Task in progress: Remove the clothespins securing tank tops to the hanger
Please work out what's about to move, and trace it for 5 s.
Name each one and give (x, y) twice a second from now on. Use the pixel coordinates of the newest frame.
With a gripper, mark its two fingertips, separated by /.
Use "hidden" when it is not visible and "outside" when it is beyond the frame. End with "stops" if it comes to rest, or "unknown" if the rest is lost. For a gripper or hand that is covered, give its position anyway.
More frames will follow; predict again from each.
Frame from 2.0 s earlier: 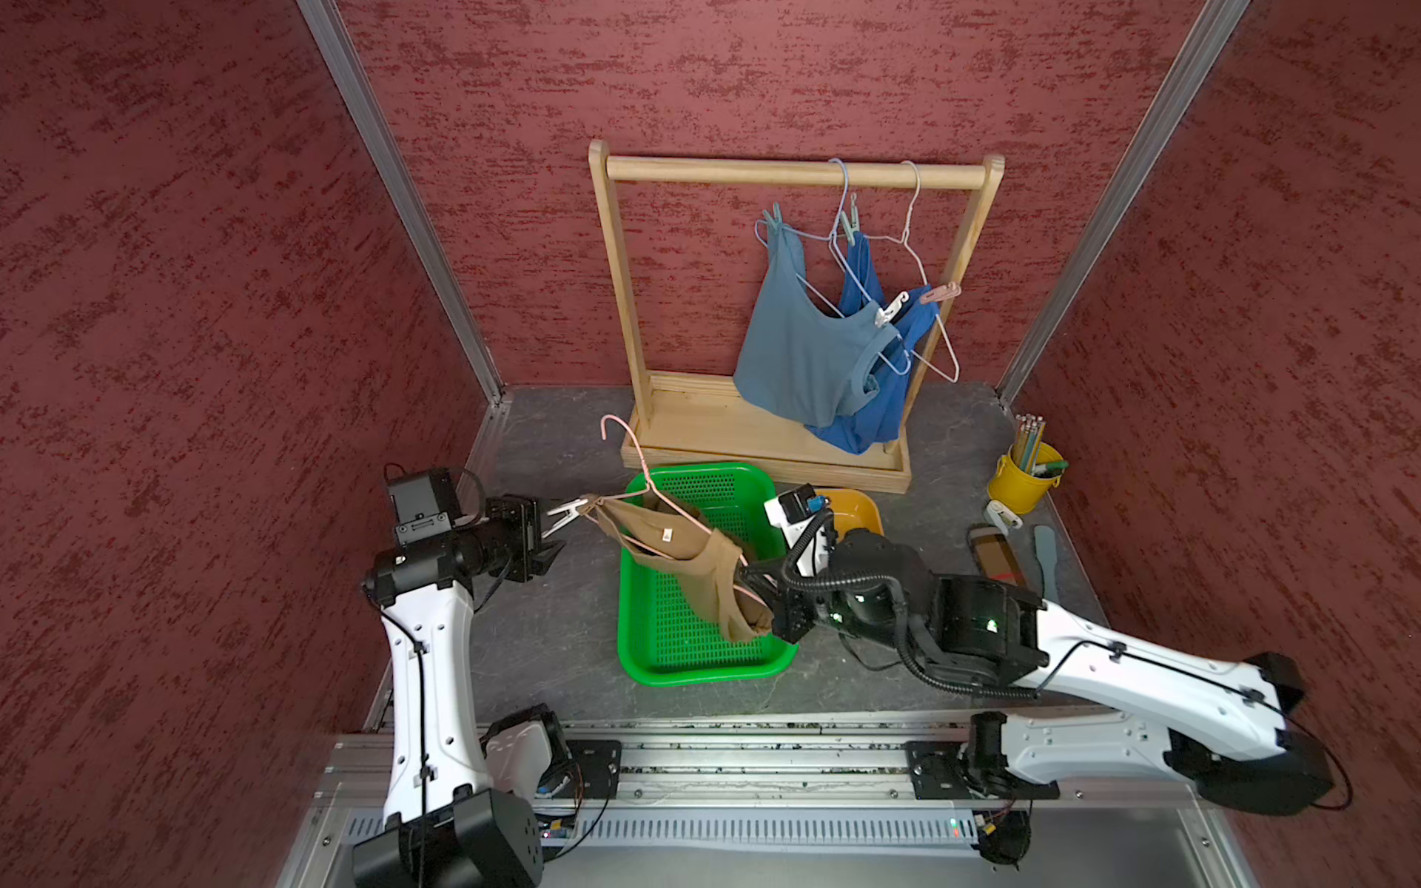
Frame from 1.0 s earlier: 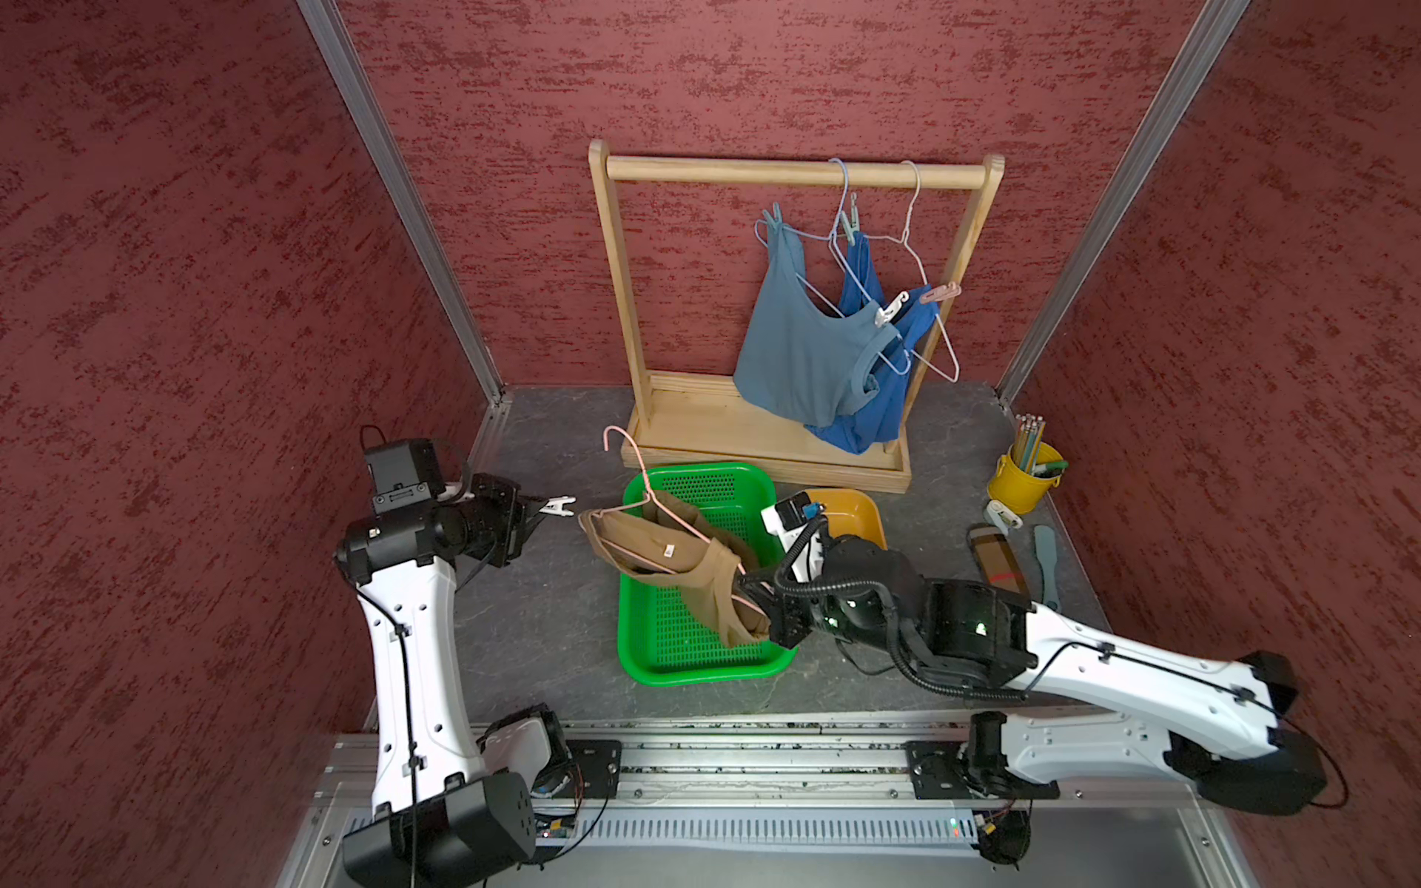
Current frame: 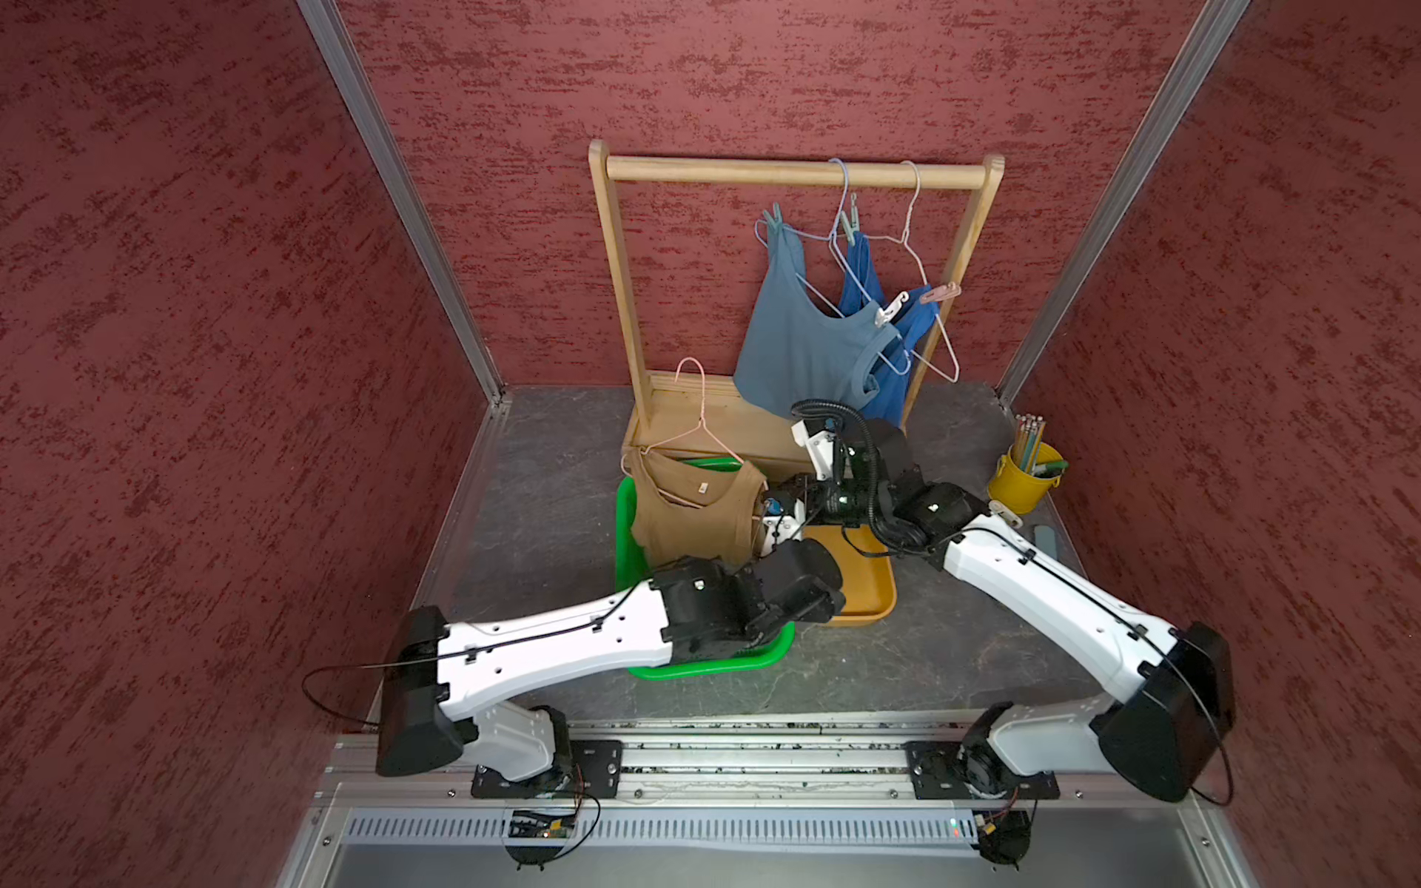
tan tank top: (695, 519) (700, 514) (704, 509) (695, 486) (702, 502) (710, 526) (711, 532) (713, 535) (702, 537) (715, 535) (714, 543)
pink wire hanger: (706, 451) (712, 443) (716, 436) (702, 422) (707, 434) (720, 458) (725, 468) (726, 471) (724, 488) (722, 462) (716, 477)
robot's left gripper: (814, 572)/(820, 572) (824, 562)/(830, 562) (827, 579)/(833, 579) (805, 566)/(855, 562) (731, 571)/(778, 565) (580, 542)/(616, 510) (628, 499)/(653, 480) (606, 486)/(607, 485) (581, 507)/(581, 506) (649, 567)/(650, 566) (656, 619)/(690, 590)
robot's right gripper: (763, 497)/(764, 498) (783, 484)/(785, 484) (780, 478)/(781, 479) (784, 474)/(784, 474) (792, 488)/(793, 489) (798, 501)/(799, 501) (802, 511)/(803, 511) (801, 515)/(802, 516) (804, 528)/(804, 528) (804, 507)/(805, 508) (800, 514)/(800, 514)

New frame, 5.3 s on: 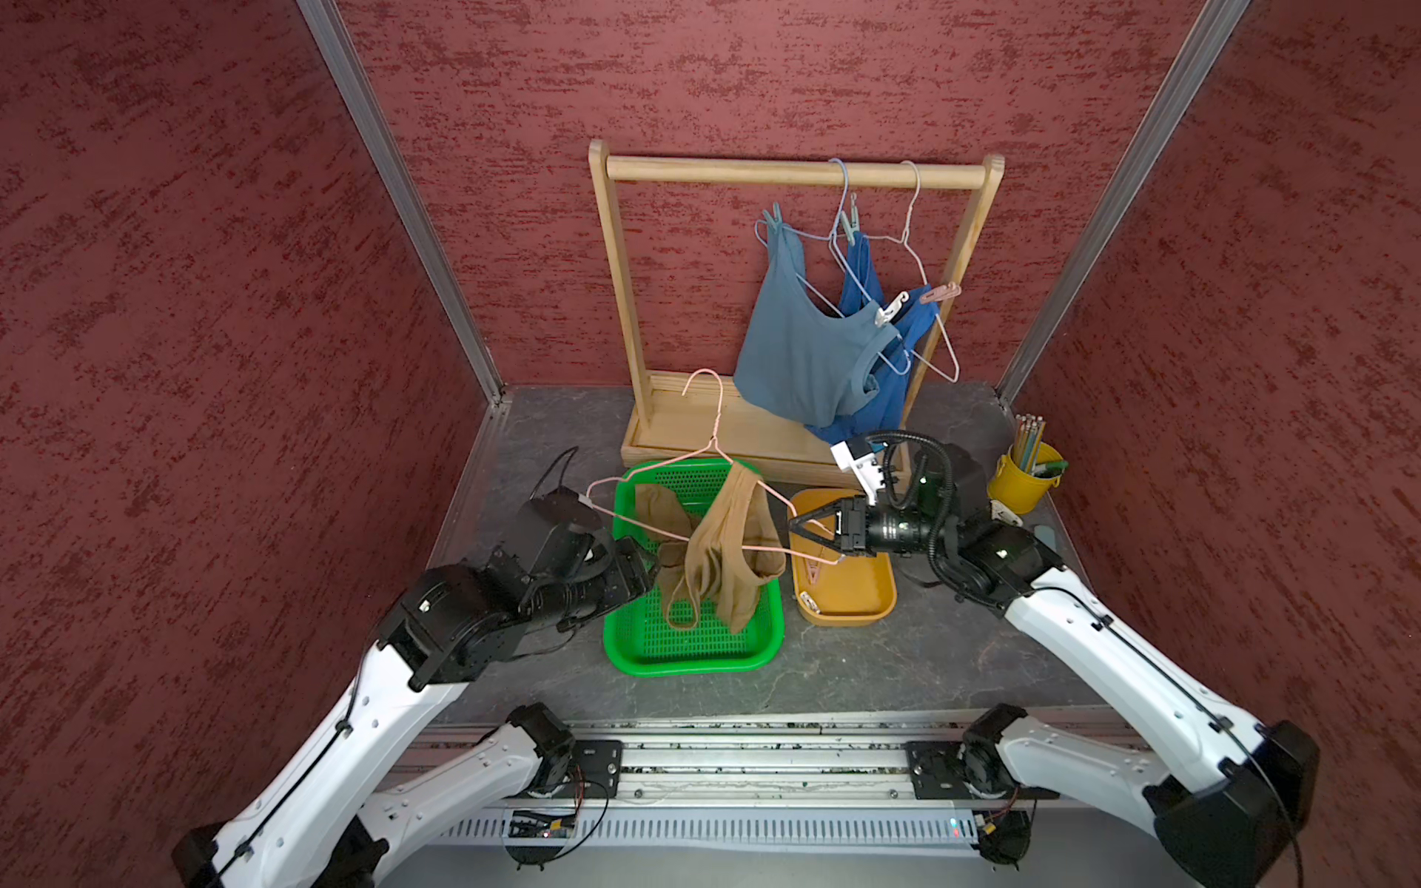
tan tank top: (713, 548) (708, 559) (704, 559) (702, 559) (700, 572) stops
pink wire hanger: (713, 486) (684, 506) (677, 517) (664, 513) (604, 500) (597, 444) (637, 453) (662, 506) (664, 488) (666, 482) (673, 477)
robot's left gripper: (617, 585)/(660, 563) (634, 482)/(679, 467) (670, 444)/(672, 444) (661, 437)/(663, 437) (640, 432)/(642, 433) (658, 388)/(660, 389) (672, 378)/(674, 378) (696, 428)/(699, 429) (696, 409)/(698, 410) (697, 402)/(699, 403) (707, 402)/(709, 403)
robot's right gripper: (787, 527)/(788, 527) (758, 538)/(759, 538) (744, 548)/(745, 548) (728, 531)/(772, 531) (758, 548)/(815, 545) (787, 584)/(845, 582) (778, 571)/(834, 574) (760, 531)/(786, 530) (746, 563)/(775, 559) (743, 577)/(756, 577) (741, 579)/(742, 579)

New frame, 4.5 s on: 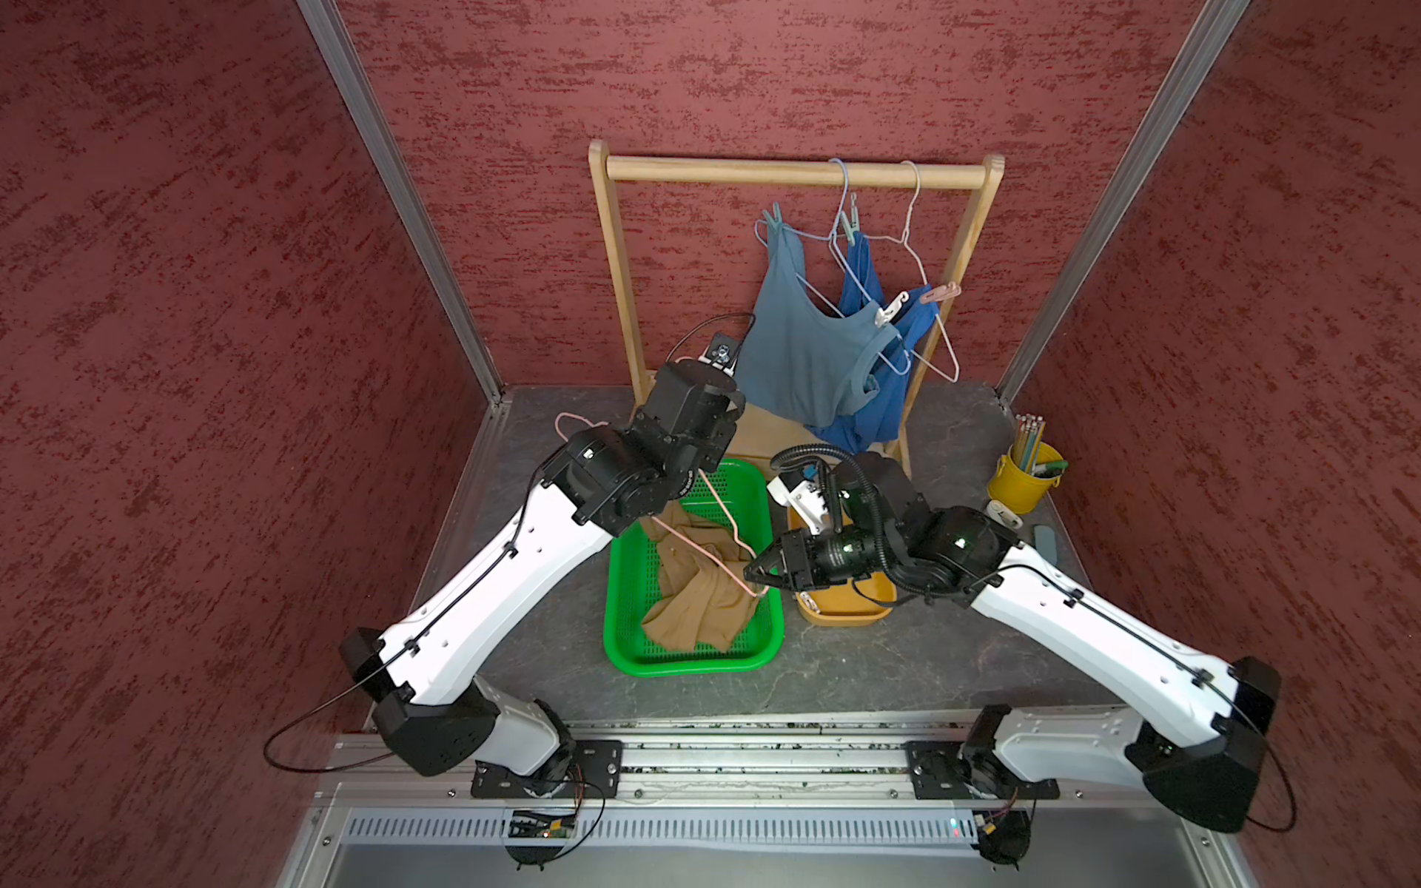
pink wire hanger: (666, 482) (673, 477) (675, 475) (679, 466) (695, 408) (741, 281) (737, 250) (738, 256) (773, 269) (766, 273) (762, 273)
robot's left gripper: (697, 402)/(699, 403) (707, 402)/(709, 403) (711, 399)/(713, 400) (712, 396)/(714, 397) (642, 373)/(721, 380) (537, 467)/(611, 444) (561, 497)/(630, 470) (597, 502)/(657, 475) (621, 499)/(685, 472) (662, 495)/(727, 478) (661, 489)/(726, 468)
robot's right gripper: (743, 577)/(756, 577) (741, 579)/(742, 579) (740, 579)/(742, 579) (741, 584)/(742, 584) (734, 522)/(736, 522) (757, 373)/(759, 374) (753, 351)/(754, 351) (743, 373)/(775, 389) (832, 405)/(876, 428) (877, 364)/(912, 376) (892, 354)/(893, 355)

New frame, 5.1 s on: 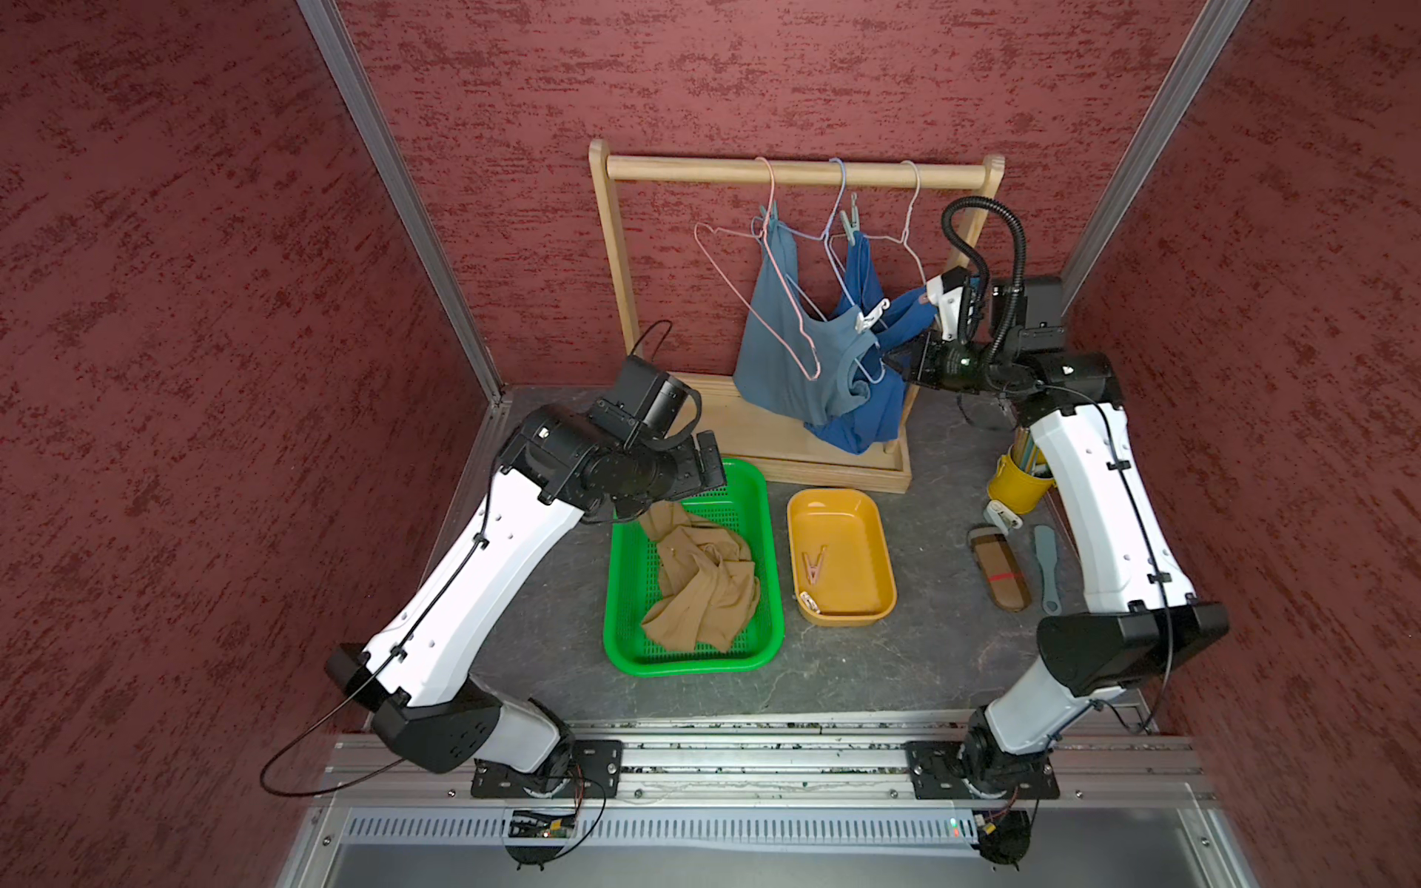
light blue tank top: (795, 346) (795, 346) (793, 344) (796, 349) (802, 362) (826, 399) (814, 416) (769, 427) (726, 429) (696, 458) (684, 488)
light blue wire hanger: (824, 277) (821, 277) (817, 277) (823, 266) (833, 251) (849, 305) (841, 307) (813, 292) (740, 305) (694, 362) (683, 411)
white clothespin: (873, 315) (868, 317) (866, 315) (876, 304) (897, 289) (926, 352) (949, 373) (936, 361) (840, 348) (778, 388) (761, 433)
teal clothespin: (770, 220) (767, 220) (764, 220) (766, 210) (770, 193) (776, 227) (742, 216) (697, 208) (636, 249) hidden hidden
robot's left gripper: (657, 491)/(721, 470) (666, 485)/(721, 462) (668, 490)/(714, 468) (669, 493)/(715, 471) (661, 496)/(712, 473) (681, 476)/(730, 451) (657, 450)/(704, 422) (571, 454)/(615, 419) (561, 440)/(609, 409) (583, 306)/(641, 290) (661, 336)/(699, 330)
robot's right gripper: (887, 355)/(889, 355) (878, 359)/(879, 360) (870, 365)/(871, 365) (884, 343)/(885, 343) (902, 348)/(903, 349) (934, 423)/(935, 423) (954, 451)/(954, 450) (950, 439)/(950, 438) (842, 399)/(842, 399) (786, 437)/(787, 436) (779, 500)/(780, 500)

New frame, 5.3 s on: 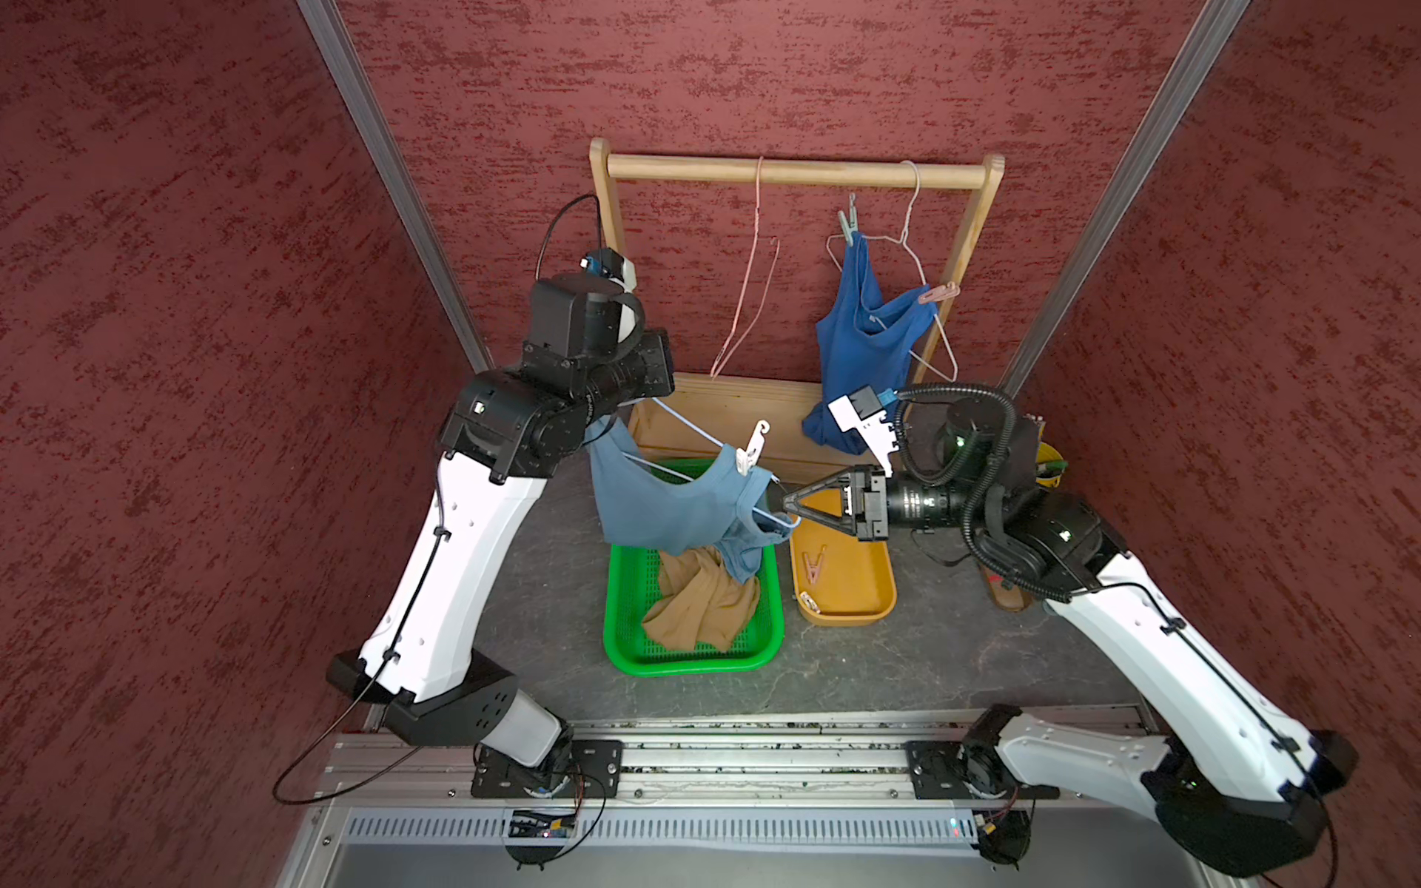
light blue tank top: (682, 497) (677, 522) (674, 547) (678, 564) (682, 569) stops
light blue wire hanger: (677, 428) (679, 473) (673, 508) (676, 535) (678, 547) (673, 555) (673, 557) stops
white clothespin: (753, 446) (753, 475) (748, 518) (749, 556) (749, 581) (739, 593) hidden hidden (731, 604) (731, 606) (744, 593)
robot's left gripper: (659, 345)/(661, 345) (650, 393)/(652, 393) (652, 425)/(654, 425) (679, 451)/(681, 452) (689, 474)/(691, 474) (680, 481)/(681, 482) (679, 482)/(681, 483) (677, 482)/(679, 483) stops
robot's right gripper: (782, 504)/(782, 504) (754, 472)/(779, 460) (755, 511)/(798, 490) (736, 568)/(777, 547) (734, 575)/(749, 565) (723, 593)/(763, 566) (712, 609)/(756, 581) (727, 595)/(746, 585) (729, 595)/(741, 588) (728, 599)/(737, 594) (744, 580)/(752, 576)

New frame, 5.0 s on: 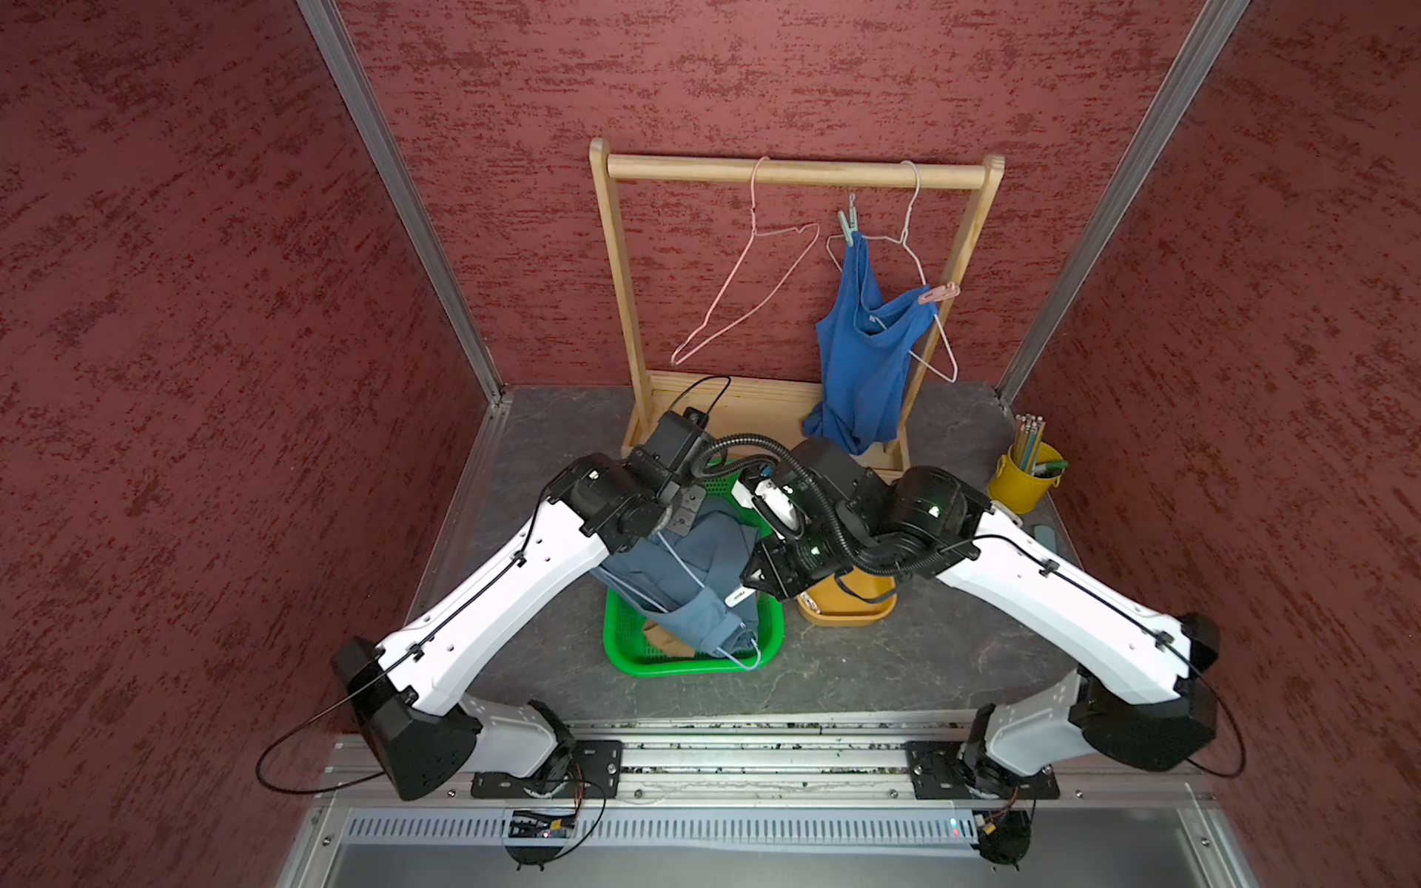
light blue wire hanger: (666, 566) (671, 562) (688, 562) (697, 562) (702, 553) (712, 548) (722, 542) (713, 542) (695, 568) (691, 579) (684, 586)
white clothespin: (744, 593) (833, 573) (842, 580) (835, 584) (835, 584) hidden hidden hidden hidden hidden (835, 584)
teal clothespin: hidden hidden hidden hidden hidden hidden hidden (653, 491) (635, 515) stops
robot's left gripper: (670, 489)/(671, 490) (669, 484)/(671, 485) (694, 484)/(695, 485) (716, 478)/(718, 479) (720, 469)/(722, 469) (729, 474)/(735, 477) (643, 472)/(692, 467) (577, 484)/(619, 448) (597, 524)/(624, 484) (610, 538)/(635, 500) (627, 540)/(640, 518)
robot's right gripper: (744, 580)/(752, 576) (834, 563)/(845, 563) (836, 569)/(851, 572) (817, 500)/(849, 504) (762, 584)/(786, 577) (763, 600)/(765, 600) (765, 590)/(767, 590) (754, 592)/(756, 590) (738, 620)/(741, 618) (735, 633)/(738, 630) (725, 643)/(728, 640)

